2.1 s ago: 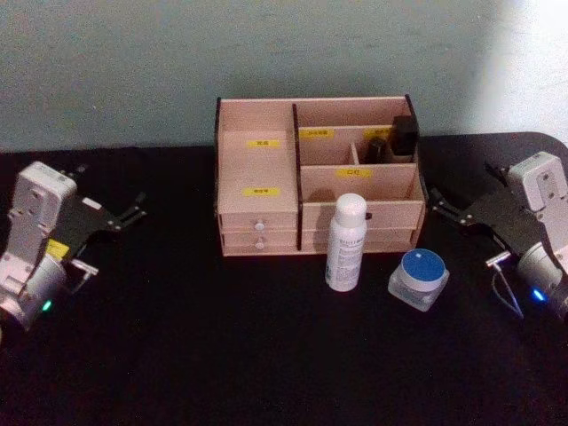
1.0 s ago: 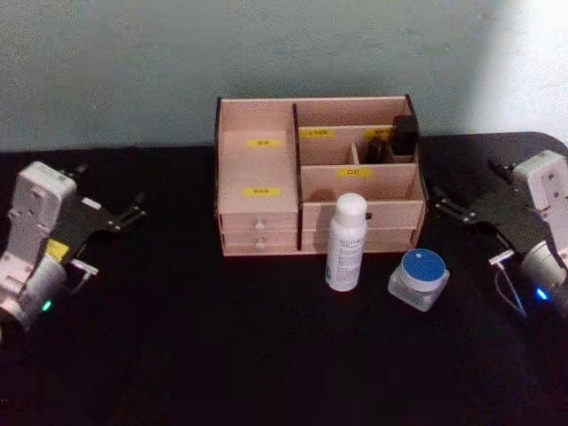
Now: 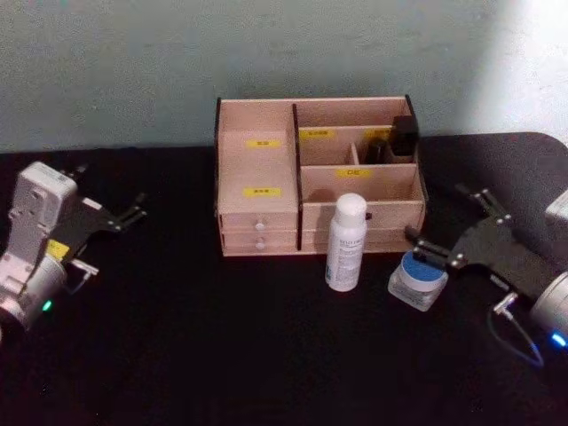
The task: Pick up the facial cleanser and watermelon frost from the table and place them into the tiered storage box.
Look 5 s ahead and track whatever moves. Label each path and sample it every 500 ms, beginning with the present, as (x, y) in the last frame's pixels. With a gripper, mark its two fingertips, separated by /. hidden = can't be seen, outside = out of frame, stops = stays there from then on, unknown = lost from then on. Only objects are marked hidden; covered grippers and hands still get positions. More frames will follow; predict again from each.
white spray bottle: (346, 242) (346, 242) (346, 242) (346, 242) (346, 242) (346, 242) (346, 242) (348, 240) (348, 213) (347, 171) (345, 134)
robot's right gripper: (413, 224)/(460, 185) (375, 257)/(416, 216) (351, 264)/(388, 224) (337, 262)/(373, 223) (330, 253)/(366, 215) (325, 246)/(361, 210) (326, 245)/(360, 211) (332, 238)/(353, 217) (332, 234)/(353, 212) (332, 187)/(355, 165) (325, 131)/(351, 111)

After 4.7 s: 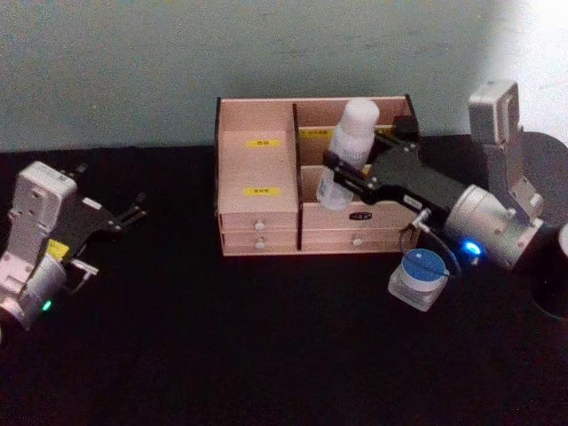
white spray bottle: (347, 154) (344, 120) (342, 104) (340, 108) (337, 120) (336, 131) (335, 135) (332, 139) stops
robot's right gripper: (329, 153)/(354, 133) (325, 114)/(351, 95) (324, 98)/(350, 81) (323, 104)/(348, 88) (321, 114)/(346, 99) (319, 129)/(343, 114) (319, 131)/(343, 117) (313, 135)/(350, 113) (319, 125)/(361, 100) (367, 145)/(407, 118) (425, 221)/(464, 189)

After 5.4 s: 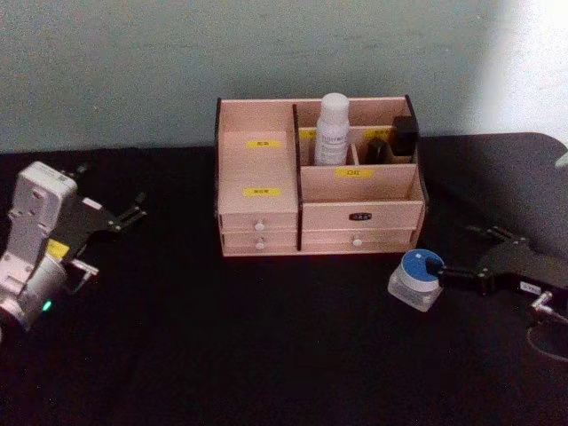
clear jar with blue lid: (419, 280) (419, 280) (419, 280) (419, 280) (419, 280) (419, 280) (420, 279) (414, 277) (402, 271) (359, 228) (321, 201)
robot's right gripper: (431, 261)/(469, 230) (419, 276)/(456, 246) (413, 281)/(448, 251) (409, 283)/(444, 252) (408, 281)/(443, 250) (409, 280)/(444, 250) (413, 276)/(438, 254) (413, 276)/(438, 254) (399, 269)/(421, 245) (355, 228)/(377, 201) (310, 194)/(332, 168)

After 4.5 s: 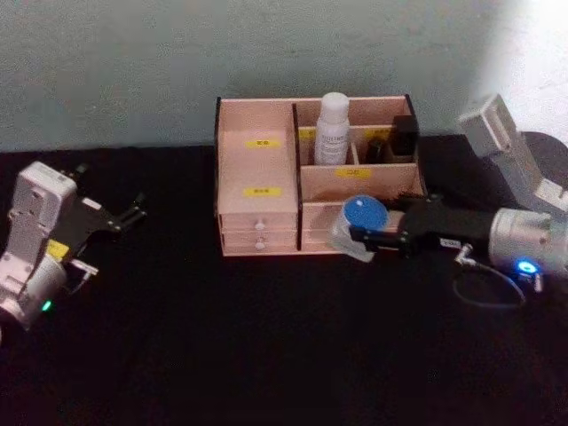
clear jar with blue lid: (359, 228) (321, 201) (283, 174) (265, 169) (259, 168) stops
robot's right gripper: (355, 228)/(377, 201) (310, 194)/(332, 168) (276, 173)/(299, 147) (257, 169)/(279, 144) (250, 168)/(272, 144) (251, 166)/(274, 143) (251, 166)/(274, 143) (248, 171)/(279, 140) (249, 169)/(281, 136) (294, 172)/(326, 135) (409, 166)/(453, 136)

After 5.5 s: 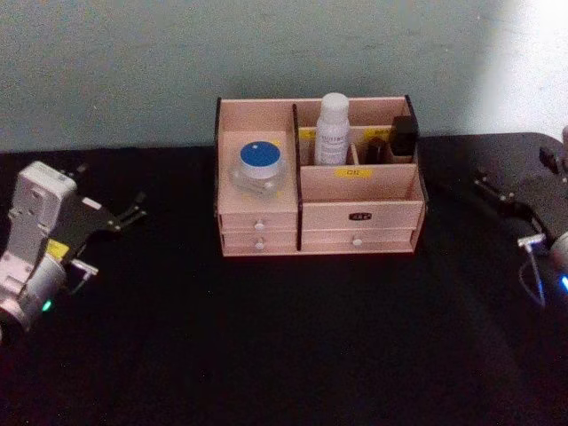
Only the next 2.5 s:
robot's right gripper: (483, 168)/(545, 150) (472, 196)/(531, 181) stops

